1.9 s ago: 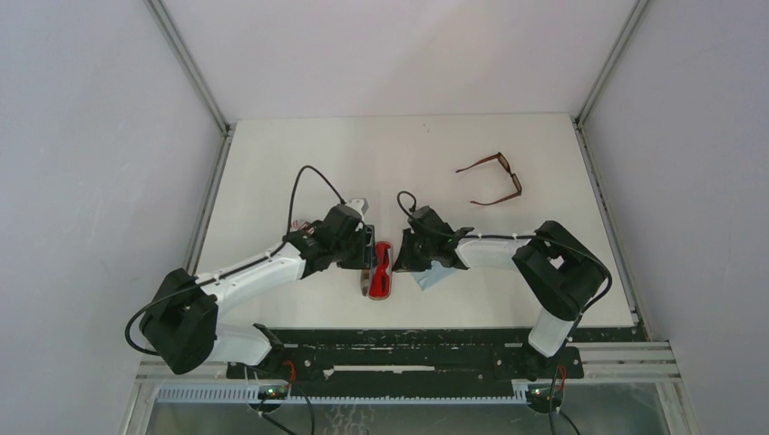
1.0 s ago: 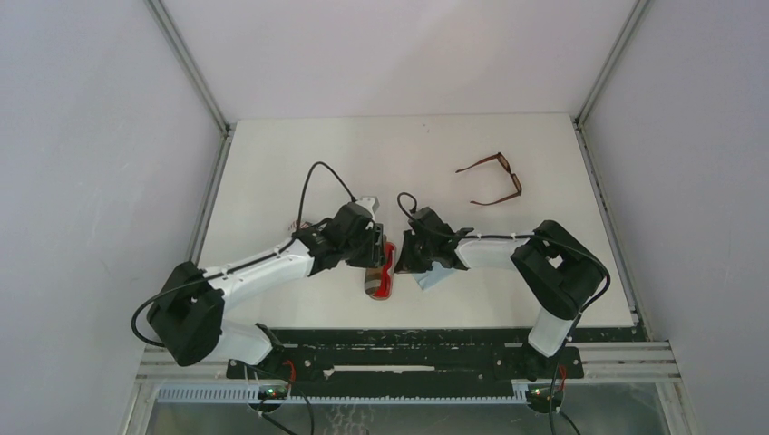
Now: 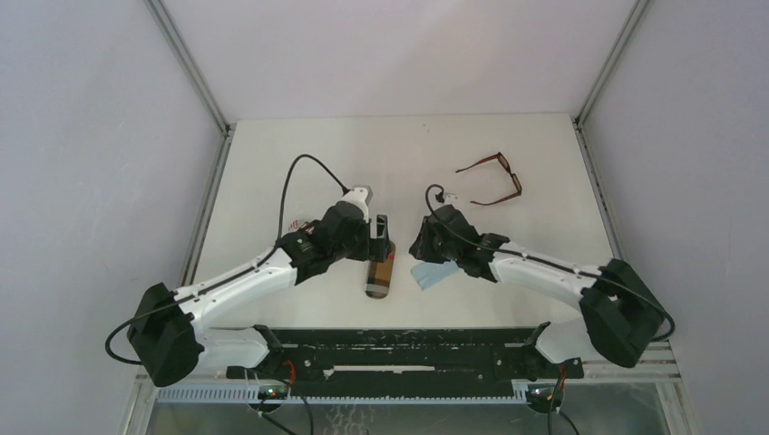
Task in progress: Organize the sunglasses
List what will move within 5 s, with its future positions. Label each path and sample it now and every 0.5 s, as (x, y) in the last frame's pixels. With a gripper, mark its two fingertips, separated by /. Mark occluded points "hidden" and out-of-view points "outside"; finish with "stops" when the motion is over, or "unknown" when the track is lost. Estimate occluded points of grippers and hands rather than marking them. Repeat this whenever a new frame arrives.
brown plaid glasses case: (380, 269) (380, 269) (381, 269) (376, 220) (368, 198) stops
left gripper: (382, 261)/(383, 243) (374, 271)/(394, 267) (368, 273)/(395, 276) (363, 220)/(390, 223) (354, 197)/(383, 198) (349, 194)/(380, 195) (346, 194)/(374, 193) (337, 208)/(356, 199) (317, 244)/(336, 226) (309, 253)/(333, 232) (306, 252)/(332, 233)
right gripper: (416, 258)/(410, 250) (451, 260)/(443, 246) (467, 263)/(459, 246) stops

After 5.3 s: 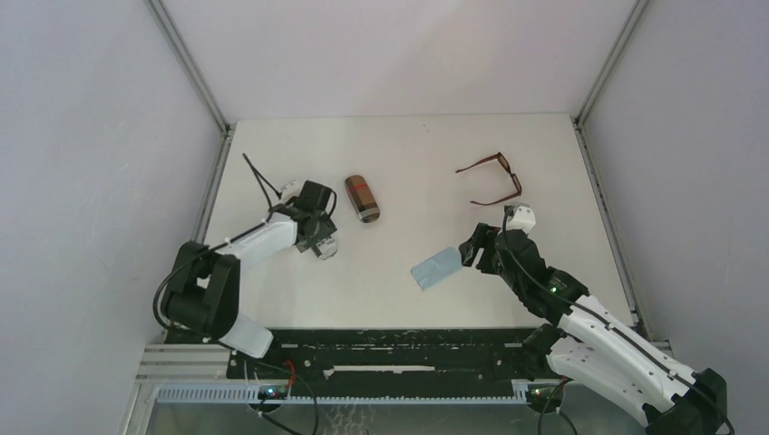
flag-print glasses case: (316, 237) (354, 258) (383, 273) (386, 273) (386, 272) (385, 269) (388, 252) (380, 224) (387, 241) (394, 254) (393, 250)
left gripper: (308, 250)/(332, 232) (343, 269)/(364, 248) (371, 283)/(387, 259) (378, 284)/(389, 258) (392, 280)/(384, 257) (392, 278)/(384, 255) (390, 265)/(387, 241) (377, 246)/(383, 229) (382, 261)/(386, 237) (387, 273)/(389, 244) (387, 268)/(388, 240)
right gripper: (467, 266)/(459, 248) (466, 266)/(458, 248) (465, 267)/(456, 249) (464, 268)/(455, 250) (464, 268)/(455, 250) (464, 268)/(456, 250) (464, 265)/(459, 245) (444, 247)/(460, 227) (421, 254)/(432, 230) (400, 260)/(407, 232) (400, 255)/(407, 228)

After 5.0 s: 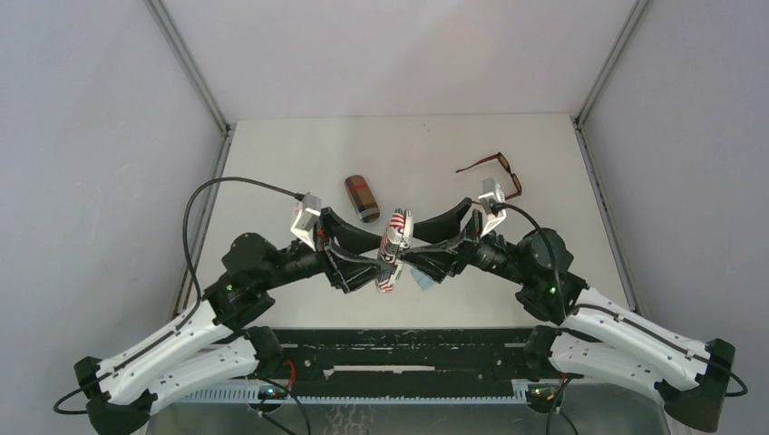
flag-print glasses case: (393, 250) (384, 233) (375, 219) (367, 232) (359, 246) (356, 254) (357, 255) hidden (358, 256) stops
left gripper: (387, 268)/(388, 240) (376, 256)/(381, 234) (365, 247)/(374, 229) (365, 255)/(367, 234) (367, 264)/(360, 238) (367, 269)/(355, 238) (374, 269)/(346, 229) (367, 274)/(336, 237) (334, 290)/(331, 269) (330, 285)/(332, 268) (336, 273)/(341, 258)
right gripper: (400, 255)/(407, 228) (406, 236)/(425, 216) (418, 220)/(446, 205) (440, 239)/(452, 220) (458, 261)/(453, 235) (468, 272)/(455, 243) (467, 273)/(454, 244) (446, 262)/(434, 238) (404, 238)/(395, 220) (383, 236)/(373, 222) (387, 248)/(378, 228)

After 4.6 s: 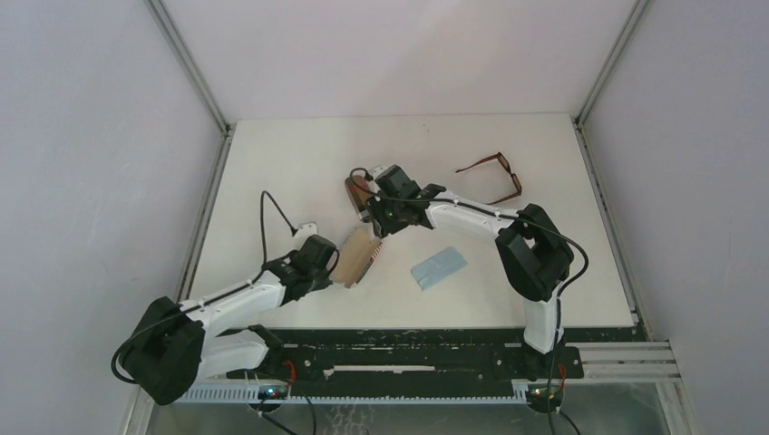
flag-print glasses case: (358, 256) (363, 256) (369, 252) (370, 247) (372, 241) (373, 236) stops
light blue cleaning cloth: (437, 268) (437, 268) (437, 268) (437, 268) (437, 268) (437, 268) (437, 268) (437, 268) (436, 268) (430, 269) (417, 273)
left gripper: (330, 284)/(333, 267) (338, 270)/(342, 256) (340, 254)/(345, 243) (341, 244)/(346, 234) (339, 240)/(338, 220) (338, 235)/(330, 205) (335, 238)/(321, 204) (333, 253)/(314, 224) (339, 253)/(319, 226) (346, 251)/(321, 226) (355, 252)/(326, 230)
right gripper: (380, 237)/(370, 222) (388, 250)/(380, 229) (396, 256)/(386, 233) (402, 256)/(392, 235) (429, 251)/(417, 236) (456, 245)/(442, 237) (473, 243)/(458, 240) (471, 250)/(456, 248) (461, 260)/(451, 259) (454, 265)/(449, 262) (429, 270)/(423, 265)

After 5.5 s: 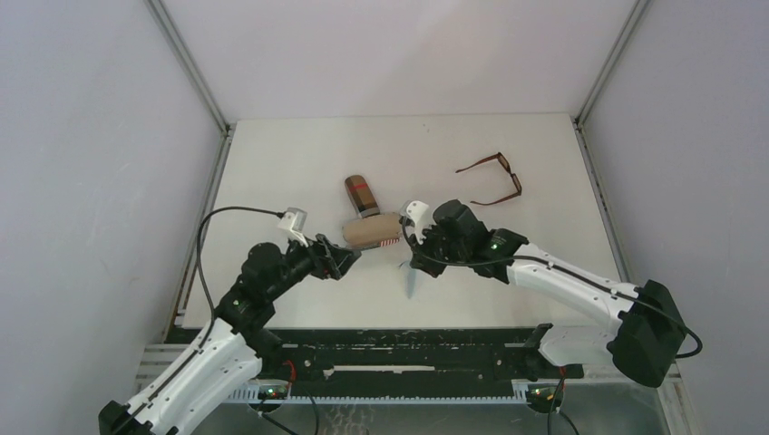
left gripper: (361, 254)/(328, 238) (378, 273)/(359, 256) (390, 283)/(382, 267) (397, 280)/(392, 269) (401, 279)/(398, 270) (401, 279)/(397, 268) (401, 279)/(396, 267) (401, 278)/(395, 267) (400, 278)/(394, 267) (398, 279)/(395, 271) (396, 280)/(395, 276)

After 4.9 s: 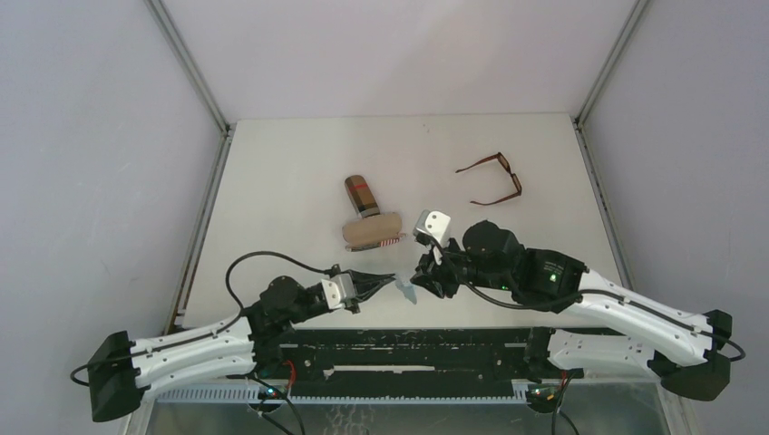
light blue cleaning cloth: (406, 287) (395, 296) (389, 309) (390, 316) stops
left gripper: (396, 279)/(395, 275) (392, 286)/(392, 282) (391, 299)/(391, 295) (390, 307)/(390, 304) stops
right gripper: (411, 281)/(417, 269) (420, 276)/(429, 257) (406, 304)/(408, 281) (399, 316)/(397, 296) (397, 318)/(394, 301) (394, 315)/(392, 304) (394, 309)/(393, 305) (397, 306)/(395, 299) (394, 313)/(392, 295) (392, 311)/(390, 302) (393, 305)/(392, 302)

